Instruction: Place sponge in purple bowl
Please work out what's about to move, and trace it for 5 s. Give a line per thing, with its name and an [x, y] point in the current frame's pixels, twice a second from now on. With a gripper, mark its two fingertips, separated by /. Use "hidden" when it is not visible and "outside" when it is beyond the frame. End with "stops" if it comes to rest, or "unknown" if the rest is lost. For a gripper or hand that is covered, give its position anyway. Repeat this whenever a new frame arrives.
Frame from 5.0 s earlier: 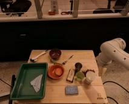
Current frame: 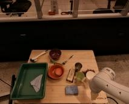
robot's right gripper: [93, 100]/[88, 82] [92, 101]/[87, 83] [91, 101]/[86, 83] [90, 101]/[85, 83] [88, 102]/[83, 84] [86, 102]/[80, 85] [83, 102]/[78, 85] [81, 102]/[76, 85] [80, 101]/[75, 85] stops

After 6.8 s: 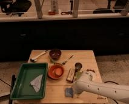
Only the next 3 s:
blue sponge: [71, 92] [72, 91] [73, 90] [73, 86] [73, 82] [72, 78] [72, 75]
robot's right gripper: [73, 96]/[71, 90] [73, 93]/[73, 92] [74, 91]/[74, 90] [75, 88]/[74, 87] [75, 84]/[74, 83] [74, 80]/[74, 79] [72, 76]/[72, 75]

